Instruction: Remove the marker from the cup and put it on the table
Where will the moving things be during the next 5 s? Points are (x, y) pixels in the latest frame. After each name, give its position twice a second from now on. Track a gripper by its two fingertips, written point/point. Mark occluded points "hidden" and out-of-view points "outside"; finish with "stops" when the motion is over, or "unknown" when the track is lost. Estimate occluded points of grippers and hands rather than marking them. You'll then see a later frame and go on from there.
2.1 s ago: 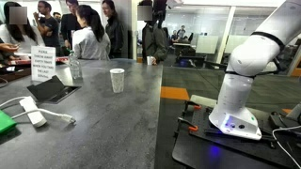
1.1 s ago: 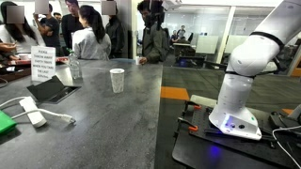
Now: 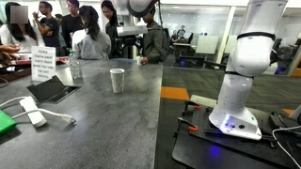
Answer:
gripper: (138, 55)/(123, 57) (130, 58)/(115, 58) (128, 57)/(113, 57) (129, 58)/(114, 58) (129, 64)/(116, 64) (123, 66)/(115, 66) (120, 70)/(113, 70) (121, 72)/(114, 72) (121, 75)/(115, 76) (121, 75)/(115, 76) (120, 75)/(117, 76)

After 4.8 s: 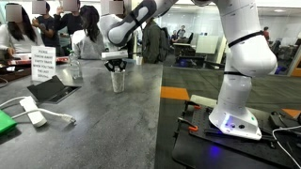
gripper: (121, 75)/(115, 76) (119, 75)/(118, 75) (120, 75)/(118, 75) (124, 71)/(115, 72) (124, 71)/(116, 72) (123, 71)/(117, 72) (122, 72)/(117, 72) (122, 73)/(119, 74) (122, 73)/(119, 74) (121, 70)/(118, 70) (121, 61)/(118, 62)

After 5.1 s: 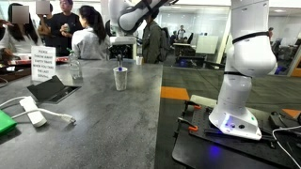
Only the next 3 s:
marker with blue cap: (120, 66) (124, 60) (137, 65) (143, 81) (143, 85) (144, 89) (144, 92)
gripper: (121, 60)/(118, 60) (126, 53)/(122, 53) (140, 61)/(137, 60) (145, 78)/(142, 78) (148, 89)/(145, 89) (146, 86)/(139, 84) (148, 69)/(136, 69)

